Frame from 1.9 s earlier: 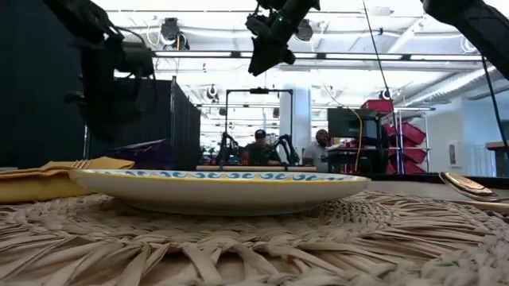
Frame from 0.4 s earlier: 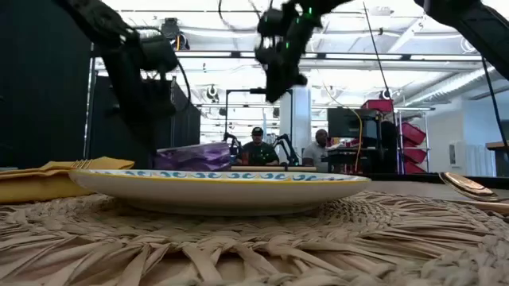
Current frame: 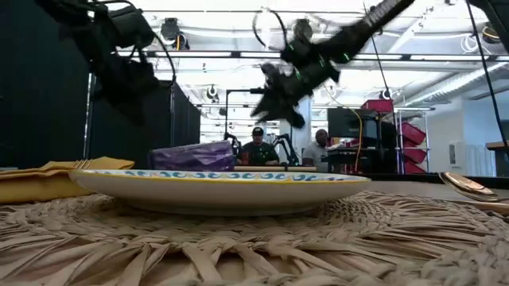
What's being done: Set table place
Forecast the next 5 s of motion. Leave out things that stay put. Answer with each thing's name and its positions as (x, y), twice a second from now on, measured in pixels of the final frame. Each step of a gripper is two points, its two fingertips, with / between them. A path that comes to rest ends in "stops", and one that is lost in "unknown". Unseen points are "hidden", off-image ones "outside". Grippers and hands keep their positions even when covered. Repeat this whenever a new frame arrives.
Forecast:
purple faceted tumbler: (192, 161) (192, 161) (192, 160) (196, 158) (212, 149) (277, 113) (340, 93) (383, 128) (382, 134) (360, 135) (340, 133)
left gripper: (140, 125)/(143, 123) (138, 138)/(142, 137) (140, 141)/(143, 139) (144, 156)/(147, 154) (147, 164)/(151, 162) (149, 145)/(152, 143) (152, 128)/(156, 127) (161, 123)/(164, 121) (163, 119)/(166, 117) stops
right gripper: (251, 116)/(259, 122) (239, 122)/(249, 143) (229, 129)/(241, 154) (209, 135)/(220, 156) (206, 134)/(216, 149) (272, 103)/(278, 106) (335, 87)/(338, 80) (376, 123)/(378, 115) (375, 130)/(378, 122) (354, 132)/(357, 124) (332, 129)/(336, 122)

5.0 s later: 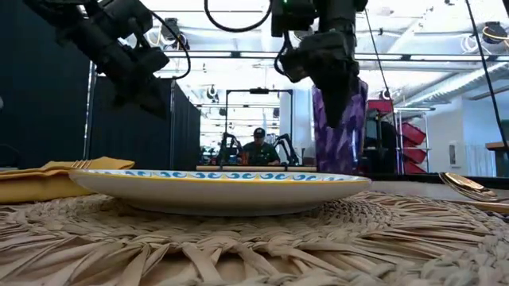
left gripper: (164, 119)/(167, 118) (166, 119)/(169, 118) (166, 119)/(169, 118) (166, 119)/(169, 118) (166, 119)/(169, 118) (172, 113)/(175, 111) (197, 75)/(199, 73) (204, 29)/(205, 26) (180, 33)/(182, 31) (167, 44)/(169, 42) (160, 60)/(161, 57)
right gripper: (332, 129)/(336, 122) (333, 129)/(337, 122) (335, 129)/(341, 119) (335, 120)/(343, 110) (334, 107)/(341, 97) (340, 73)/(345, 68) (340, 13)/(345, 10) outside outside outside (444, 2)/(450, 6)

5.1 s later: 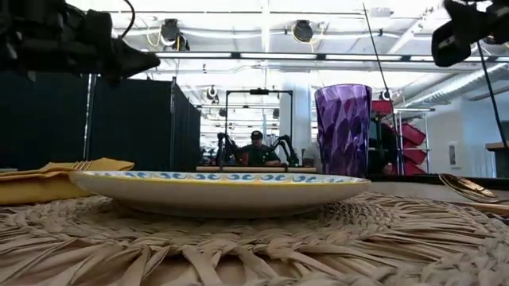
left gripper: (159, 63)/(160, 60) (152, 48)/(154, 46) (144, 68)/(145, 66) (135, 88)/(137, 86) stops
right gripper: (444, 2)/(450, 6) outside outside (450, 37)/(457, 38) (446, 42)/(452, 44) (442, 48)/(448, 49) (432, 57)/(438, 58) (415, 71)/(420, 73) (398, 86)/(402, 88) stops

